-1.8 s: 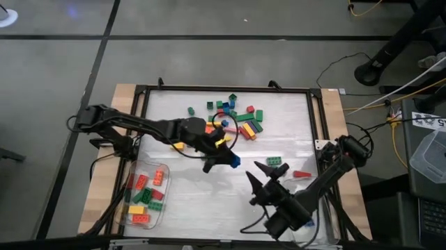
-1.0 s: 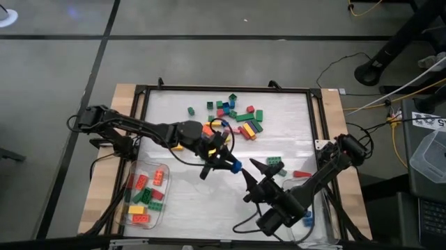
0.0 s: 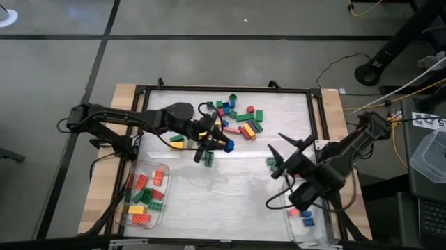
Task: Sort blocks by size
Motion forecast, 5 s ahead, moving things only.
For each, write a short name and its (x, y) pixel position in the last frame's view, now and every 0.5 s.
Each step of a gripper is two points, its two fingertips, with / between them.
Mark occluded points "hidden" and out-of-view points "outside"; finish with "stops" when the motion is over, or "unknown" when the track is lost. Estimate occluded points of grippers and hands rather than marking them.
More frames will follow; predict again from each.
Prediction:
small blue brick: (229, 146) (228, 146) (225, 150) (224, 154) (225, 157) (226, 158) (227, 158) (228, 160) (227, 158) stops
robot's left gripper: (231, 143)/(230, 147) (231, 143)/(230, 147) (229, 148)/(228, 152) (226, 151)/(225, 155) (228, 154)/(227, 158) (229, 154)/(228, 158) (229, 156)/(228, 160) (230, 155)/(229, 159) (229, 155)/(228, 159) (226, 155)/(226, 159) (226, 151)/(226, 157)
robot's right gripper: (268, 145)/(278, 135) (241, 175)/(246, 164) (226, 172)/(227, 159) (226, 171)/(229, 158) (227, 168)/(231, 155) (229, 169)/(233, 156) (226, 167)/(229, 154) (223, 167)/(225, 155) (222, 163)/(224, 153) (222, 159)/(224, 151) (222, 159)/(224, 151)

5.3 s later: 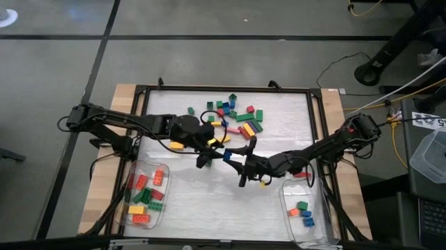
small blue brick: (227, 156) (248, 168) (268, 181) (281, 194) (295, 208) hidden hidden hidden hidden hidden hidden
robot's left gripper: (223, 150)/(223, 158) (215, 145)/(215, 154) (215, 138)/(215, 147) (215, 138)/(215, 147) (215, 135)/(215, 144) (213, 124)/(215, 133) (206, 115)/(210, 122) (194, 98)/(199, 104) (191, 105)/(196, 111) stops
robot's right gripper: (223, 157)/(225, 149) (232, 162)/(235, 154) (267, 191)/(270, 182) (284, 215)/(283, 206) (291, 212)/(293, 205) (295, 215)/(298, 209) (296, 212)/(303, 203) (293, 211)/(299, 202) stops

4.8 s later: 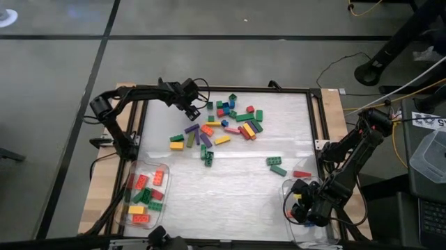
small green brick: hidden hidden hidden hidden (217, 118) (245, 140) (249, 150) (249, 157) (249, 159) (258, 179) (281, 203)
robot's left gripper: (188, 105)/(193, 111) (188, 109)/(193, 115) (191, 109)/(194, 113) (193, 109)/(196, 113) (218, 120)/(220, 122) (249, 140)/(248, 143) (253, 149)/(251, 153) (252, 157)/(251, 161) (252, 159)/(250, 163) (248, 166)/(243, 172) (244, 171)/(239, 177)
robot's right gripper: (292, 211)/(299, 202) (292, 210)/(298, 201) (290, 209)/(296, 200) (282, 209)/(287, 198) (267, 184)/(273, 171) (257, 150)/(267, 139) (247, 157)/(255, 145) (242, 161)/(249, 148) (244, 159)/(246, 154) (251, 178)/(252, 172) (276, 207)/(277, 201)

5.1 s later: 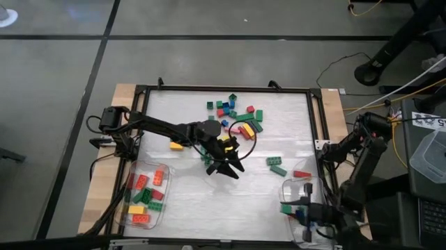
small green brick: (286, 208) (282, 209) (280, 210) (291, 205) hidden hidden hidden hidden hidden (286, 194) hidden
robot's left gripper: (243, 171)/(238, 177) (242, 171)/(237, 178) (242, 171)/(237, 178) (243, 169)/(238, 176) (242, 143)/(240, 149) (219, 108)/(223, 114) (210, 103)/(215, 109) (208, 104)/(212, 110) (208, 105)/(211, 112) (211, 104)/(214, 110) (212, 107)/(213, 109)
robot's right gripper: (280, 211)/(281, 205) (277, 210)/(277, 205) (281, 221)/(281, 217) (299, 209)/(302, 204) (298, 208)/(301, 203) (302, 203)/(305, 198) (302, 203)/(308, 196) (306, 210)/(313, 199) (305, 210)/(312, 200) (304, 210)/(312, 200) (297, 213)/(303, 201)

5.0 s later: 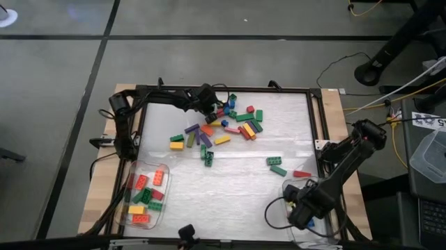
small green brick: hidden (219, 122) (228, 154) (229, 162) (230, 169) (231, 176) (251, 186) (273, 191) hidden hidden hidden
robot's left gripper: (212, 107)/(213, 109) (220, 125)/(220, 127) (229, 156)/(228, 158) (233, 170)/(231, 172) (232, 175)/(230, 178) (233, 174)/(230, 178) (228, 174)/(223, 180) (226, 171)/(221, 178) (215, 160)/(212, 168) (208, 155)/(206, 163) (204, 159)/(209, 165)
robot's right gripper: (297, 213)/(303, 201) (264, 195)/(268, 182) (240, 172)/(243, 159) (231, 178)/(231, 164) (230, 176)/(229, 166) (230, 180)/(229, 171) (249, 193)/(247, 184) (290, 198)/(293, 190) (295, 205)/(299, 196) (291, 202)/(295, 192) (289, 200)/(294, 191)

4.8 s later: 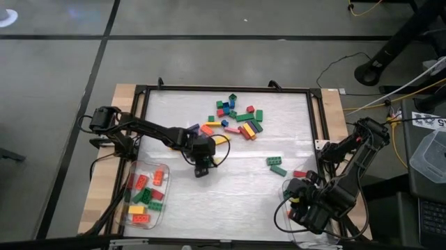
large green brick: (209, 159) hidden hidden hidden hidden hidden (186, 189) (153, 202) (156, 203) stops
robot's left gripper: (206, 159)/(208, 167) (204, 155)/(210, 160) (203, 159)/(210, 163) (207, 158)/(213, 162) (206, 156)/(212, 161) (208, 164)/(211, 168) (183, 198)/(184, 201) (144, 193)/(147, 198) (145, 187)/(149, 195) (150, 180)/(151, 189) (178, 138)/(183, 147)
robot's right gripper: (290, 200)/(294, 191) (289, 200)/(294, 191) (289, 200)/(294, 191) (289, 200)/(294, 191) (289, 201)/(293, 192) (284, 197)/(289, 188) (278, 190)/(282, 180) stops

